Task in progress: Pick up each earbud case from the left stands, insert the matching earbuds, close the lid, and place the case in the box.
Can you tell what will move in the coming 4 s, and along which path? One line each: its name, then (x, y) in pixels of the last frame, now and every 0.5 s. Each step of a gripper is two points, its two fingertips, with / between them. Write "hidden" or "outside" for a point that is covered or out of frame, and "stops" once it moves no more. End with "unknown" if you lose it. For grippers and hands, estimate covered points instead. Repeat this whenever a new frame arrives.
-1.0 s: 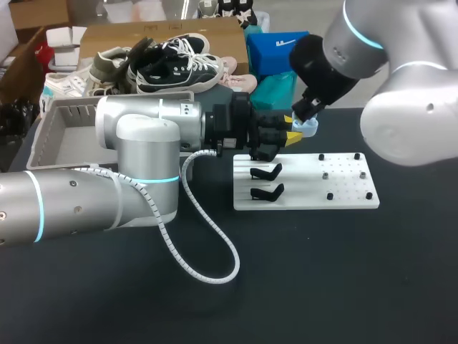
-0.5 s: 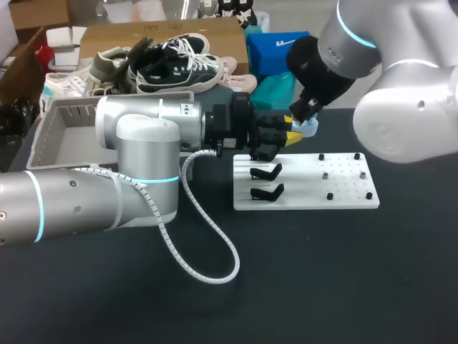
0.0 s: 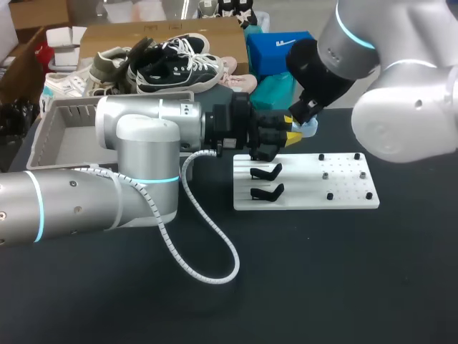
light blue earbud case: (304, 125) (305, 125) (305, 125) (305, 125) (305, 125) (305, 125) (281, 125) (251, 124) (221, 123)
robot's left gripper: (299, 126)/(300, 135) (299, 126)/(300, 135) (299, 126)/(300, 135) (299, 126)/(300, 135) (299, 126)/(300, 135) (299, 126)/(300, 135) (299, 126)/(300, 135) (268, 114)/(270, 123) (210, 122)/(215, 130)
robot's right gripper: (299, 122)/(304, 119) (297, 122)/(306, 116) (302, 112)/(312, 106) (308, 98)/(317, 94) (302, 104)/(311, 100) (302, 107)/(311, 103) (307, 111)/(316, 108) (325, 114)/(335, 111) (324, 121)/(333, 118)

